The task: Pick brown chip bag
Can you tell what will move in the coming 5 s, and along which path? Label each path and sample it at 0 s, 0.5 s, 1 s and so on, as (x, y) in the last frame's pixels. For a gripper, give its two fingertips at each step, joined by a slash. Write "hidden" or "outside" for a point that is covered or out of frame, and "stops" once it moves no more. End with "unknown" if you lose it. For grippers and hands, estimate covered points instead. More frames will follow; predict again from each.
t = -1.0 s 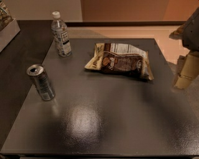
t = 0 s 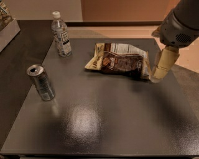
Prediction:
brown chip bag: (121, 61) (121, 61) (121, 61) (121, 61) (121, 61) (121, 61) (121, 61) (121, 59) (119, 55) (118, 50) (117, 44)
robot gripper: (155, 81)/(153, 35) (146, 76)/(146, 36) (138, 70)/(139, 37) (131, 66)/(133, 39) (128, 65)/(130, 42) (128, 67)/(129, 43) (129, 67)/(129, 46) (128, 66)/(128, 49) (127, 62)/(127, 54) (126, 56)/(127, 49) (125, 49)/(126, 45)

